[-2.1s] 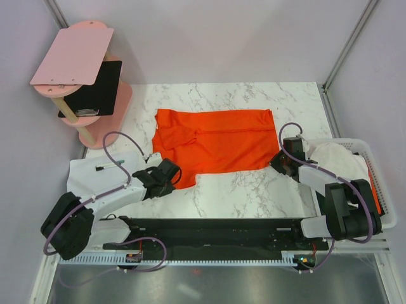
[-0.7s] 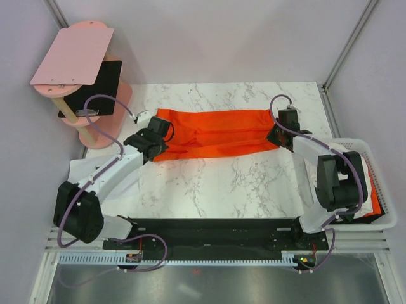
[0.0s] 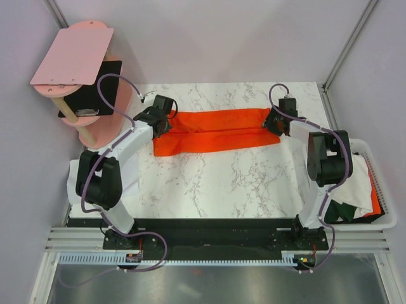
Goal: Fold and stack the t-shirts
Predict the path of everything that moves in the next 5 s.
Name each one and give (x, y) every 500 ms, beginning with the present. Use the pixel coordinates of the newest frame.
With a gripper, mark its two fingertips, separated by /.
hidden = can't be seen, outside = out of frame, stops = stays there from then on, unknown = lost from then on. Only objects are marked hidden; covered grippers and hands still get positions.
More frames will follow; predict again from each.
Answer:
orange t-shirt: (215, 131) (215, 130) (213, 128) (213, 127) (213, 127) (213, 127) (213, 133) (212, 146) (201, 155) stops
robot's left gripper: (161, 129)/(161, 129) (160, 123)/(160, 123) (163, 112)/(163, 112) (152, 118)/(170, 111) (173, 132)/(173, 132) (176, 142)/(176, 142) (170, 132)/(170, 132) (177, 118)/(177, 118) (194, 151)/(194, 151) (169, 182)/(189, 180) (169, 202)/(182, 199)
robot's right gripper: (262, 126)/(271, 130) (257, 115)/(272, 123) (257, 113)/(273, 119) (251, 106)/(266, 108) (252, 107)/(252, 107) (254, 117)/(254, 117) (259, 131)/(259, 131) (247, 168)/(247, 168) (220, 188)/(220, 188) (227, 170)/(240, 168) (227, 199)/(239, 201)

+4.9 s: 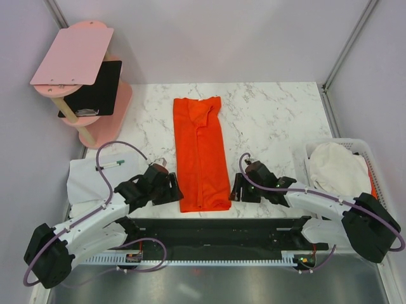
orange t-shirt: (201, 155) (201, 155) (201, 156) (199, 147) (199, 139) (200, 136) (200, 134) (199, 134) (199, 134) (199, 141) (200, 144)
robot's left gripper: (169, 199)/(183, 196) (171, 208)/(185, 204) (183, 208)/(183, 208) (185, 191)/(185, 191) (184, 162)/(184, 162) (180, 150)/(180, 150) (170, 142)/(189, 138) (164, 171)/(182, 166) (173, 170)/(184, 166) (183, 173)/(183, 173) (177, 170)/(177, 170)
robot's right gripper: (229, 199)/(241, 200) (221, 200)/(231, 203) (224, 207)/(224, 207) (219, 185)/(219, 185) (217, 160)/(217, 160) (221, 145)/(221, 145) (213, 133)/(231, 133) (221, 158)/(237, 159) (217, 160)/(228, 162) (220, 174)/(220, 174) (225, 172)/(225, 172)

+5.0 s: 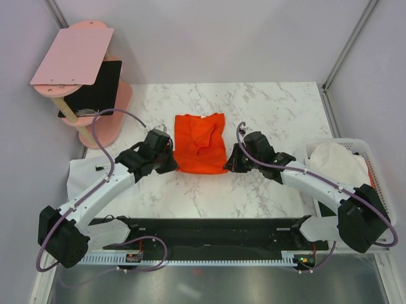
orange t-shirt: (200, 144) (198, 136) (200, 132) (200, 129) stops
robot's left gripper: (177, 166)/(177, 166) (179, 134)/(179, 134) (181, 119)/(181, 119) (171, 111)/(189, 105) (167, 131)/(184, 125) (171, 134)/(187, 129) (177, 126)/(185, 123) (181, 124)/(181, 124) (177, 124)/(186, 121) (181, 108)/(189, 105) (178, 112)/(187, 109)
robot's right gripper: (225, 167)/(225, 167) (218, 136)/(218, 136) (220, 118)/(220, 118) (214, 108)/(229, 110) (221, 106)/(229, 106) (218, 111)/(218, 111) (215, 106)/(216, 106) (217, 111)/(217, 111) stops

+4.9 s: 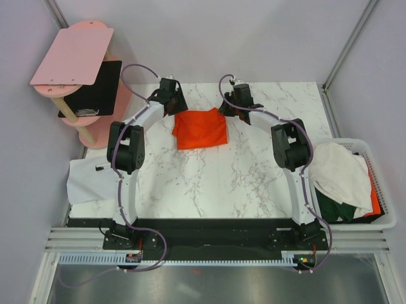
orange t-shirt: (200, 129) (200, 129) (199, 130) (197, 129) (193, 127) stops
robot's left gripper: (179, 111)/(187, 108) (182, 112)/(183, 112) (178, 116)/(178, 116) (176, 117)/(176, 117) (173, 102)/(173, 102) (169, 116)/(169, 116) (157, 116)/(167, 112) (181, 124)/(181, 124) (177, 124)/(177, 124) (172, 120)/(172, 120) (170, 121)/(170, 121)
robot's right gripper: (219, 111)/(220, 111) (220, 110)/(220, 110) (219, 111)/(221, 111) (214, 111)/(223, 112) (214, 115)/(225, 116) (215, 117)/(229, 118) (212, 115)/(212, 115) (200, 123)/(200, 123) (202, 130)/(202, 130) (206, 135)/(206, 135) (210, 130)/(210, 130)

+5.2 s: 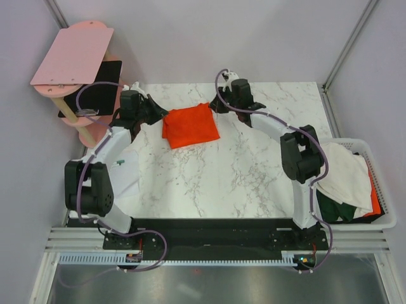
orange t-shirt: (190, 126) (190, 126) (198, 123) (215, 118) (230, 120) (231, 120) (238, 118) (264, 113) (295, 112) (311, 113) (312, 113)
robot's left gripper: (168, 113)/(168, 113) (153, 140)/(153, 140) (150, 146)/(151, 145) (149, 147)/(151, 146) (150, 152)/(153, 150) (143, 157)/(162, 148) (143, 157)/(161, 148) (143, 158)/(162, 149) (144, 160)/(163, 151) (146, 161)/(164, 153) (154, 162)/(173, 156)
robot's right gripper: (209, 107)/(209, 107) (188, 127)/(188, 127) (193, 129)/(193, 129) (226, 119)/(226, 119) (228, 125)/(228, 125) (194, 124)/(194, 124) (207, 125)/(207, 125) (244, 112)/(244, 112) (274, 111)/(274, 111) (287, 112)/(287, 112) (233, 100)/(252, 98)

